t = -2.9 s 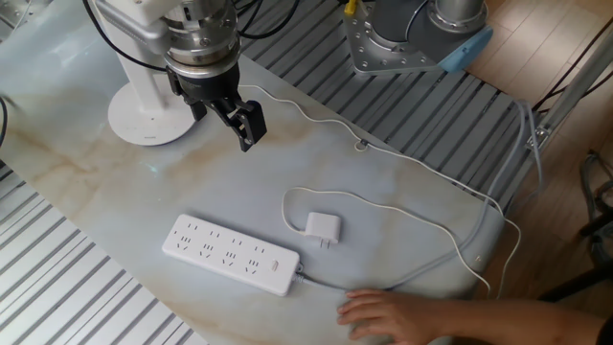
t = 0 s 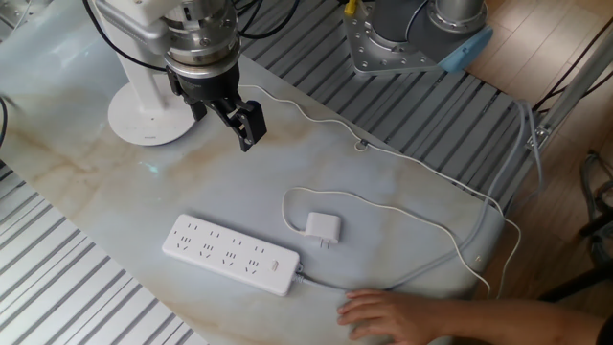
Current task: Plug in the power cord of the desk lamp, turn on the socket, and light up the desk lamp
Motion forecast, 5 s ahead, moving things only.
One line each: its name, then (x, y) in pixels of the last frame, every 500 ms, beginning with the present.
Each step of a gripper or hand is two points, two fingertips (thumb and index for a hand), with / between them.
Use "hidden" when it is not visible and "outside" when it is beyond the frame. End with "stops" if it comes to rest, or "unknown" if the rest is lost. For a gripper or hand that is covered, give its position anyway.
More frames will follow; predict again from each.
white power adapter: (323, 226) (323, 226) (323, 226) (323, 226) (323, 226) (323, 226) (323, 226) (315, 197) (304, 221) (305, 192) (307, 199)
human hand: (383, 343)/(349, 336) (383, 343)/(349, 336) (383, 343)/(349, 336) (383, 343)/(349, 336) (383, 343)/(349, 336) (383, 343)/(349, 336) (303, 236)/(295, 219) (342, 208)/(335, 193) (330, 220)/(330, 209) (327, 202)/(330, 192) (333, 211)/(334, 198)
gripper: (246, 143)/(204, 115) (246, 143)/(204, 115) (246, 143)/(204, 115) (246, 143)/(204, 115) (237, 134)/(236, 134) (260, 134)/(260, 133) (264, 141)/(263, 140) (264, 152)/(263, 151) (265, 158)/(265, 157) (268, 160)/(268, 159) (260, 163)/(260, 163)

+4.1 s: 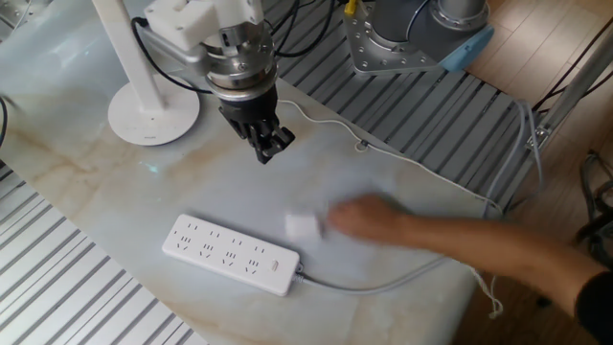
white power adapter: (302, 226) (306, 184) (307, 202) (303, 201) (279, 194) (290, 191) (271, 192) (284, 200) (313, 215) (259, 196) (309, 213)
human hand: (328, 222)/(329, 212) (327, 196)/(330, 187) (334, 215)/(335, 200) (342, 218)/(340, 202) (325, 199)/(322, 186) (338, 208)/(336, 196) (302, 206)/(304, 194) (312, 202)/(309, 193) (341, 211)/(339, 201) (284, 186)/(272, 177) (334, 209)/(335, 200)
gripper: (266, 157)/(266, 157) (268, 160)/(267, 160) (261, 162)/(260, 162) (274, 146)/(273, 145) (280, 147)/(277, 145) (269, 180)/(266, 179) (260, 181)/(253, 178) (263, 175)/(258, 172) (254, 171)/(247, 167) (252, 175)/(241, 170) (258, 180)/(238, 172)

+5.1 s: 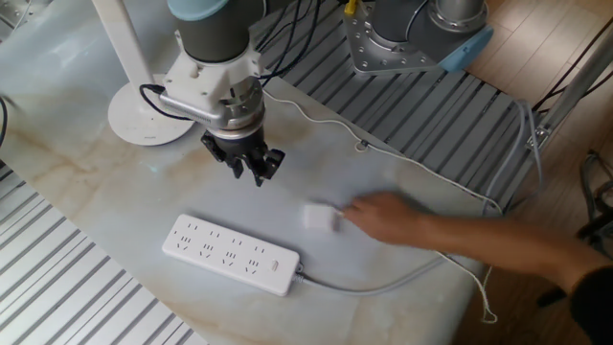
white power adapter: (319, 217) (307, 225) (284, 205) (267, 196) (265, 196) (263, 195) (261, 194) (256, 192) (253, 192) (252, 191) (256, 187)
human hand: (344, 214)/(348, 205) (327, 210)/(322, 204) (308, 195)/(301, 184) (298, 183)/(289, 168) (297, 183)/(288, 168) (295, 183)/(287, 168) (292, 183)/(284, 172) (289, 182)/(281, 174) (311, 199)/(299, 182) (369, 258)/(353, 232) (367, 287)/(359, 273)
gripper: (261, 182)/(240, 174) (271, 188)/(248, 179) (282, 196)/(260, 187) (280, 200)/(260, 190) (276, 199)/(256, 189) (273, 198)/(256, 186) (271, 199)/(256, 186) (260, 193)/(260, 192) (257, 194)/(257, 194) (256, 193)/(255, 192) (262, 184)/(261, 184)

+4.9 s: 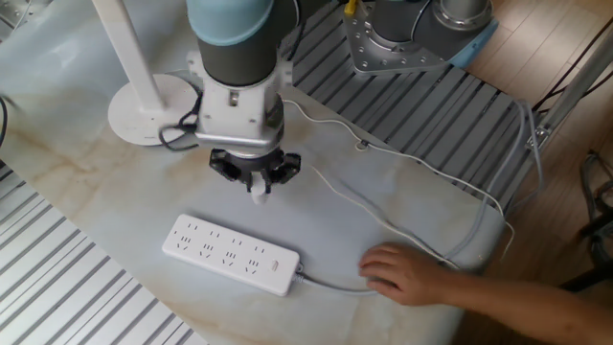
white power adapter: (258, 188) (252, 182) (226, 212) (210, 219) stops
human hand: (367, 285)/(359, 272) (368, 295)/(360, 278) (351, 297)/(346, 286) (350, 296)/(345, 286) (347, 296)/(342, 288) stops
gripper: (261, 186)/(261, 185) (250, 182)/(250, 182) (229, 210)/(228, 210) (208, 217)/(207, 217) (203, 221)/(202, 221) (204, 219)/(204, 220) (209, 218)/(209, 219) stops

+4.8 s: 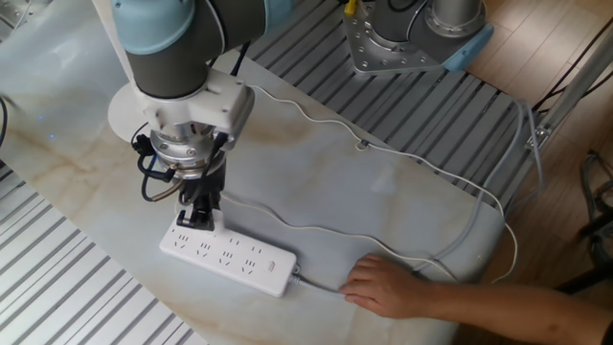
white power adapter: (206, 218) (205, 219) (205, 219) (206, 220) (206, 221) (206, 222) (200, 218) (192, 212) stops
white power strip: (228, 254) (228, 254) (228, 254) (228, 254) (228, 254) (229, 254) (222, 249) (214, 243) stops
gripper: (212, 219)/(211, 220) (211, 220)/(211, 220) (211, 219)/(211, 220) (213, 219)/(213, 220) (214, 220)/(214, 220) (215, 220)/(214, 221) (212, 225)/(212, 225) (202, 187)/(178, 224) (194, 172)/(171, 205) (197, 164)/(197, 164) (235, 170)/(234, 170)

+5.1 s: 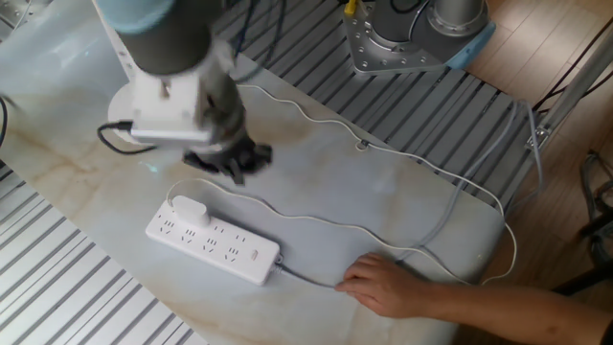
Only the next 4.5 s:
gripper: (240, 176)/(240, 176) (248, 215)/(247, 214) (241, 249)/(241, 248) (243, 260)/(242, 260) (246, 263)/(246, 263) (249, 259)/(249, 259) (251, 255)/(251, 254) stops

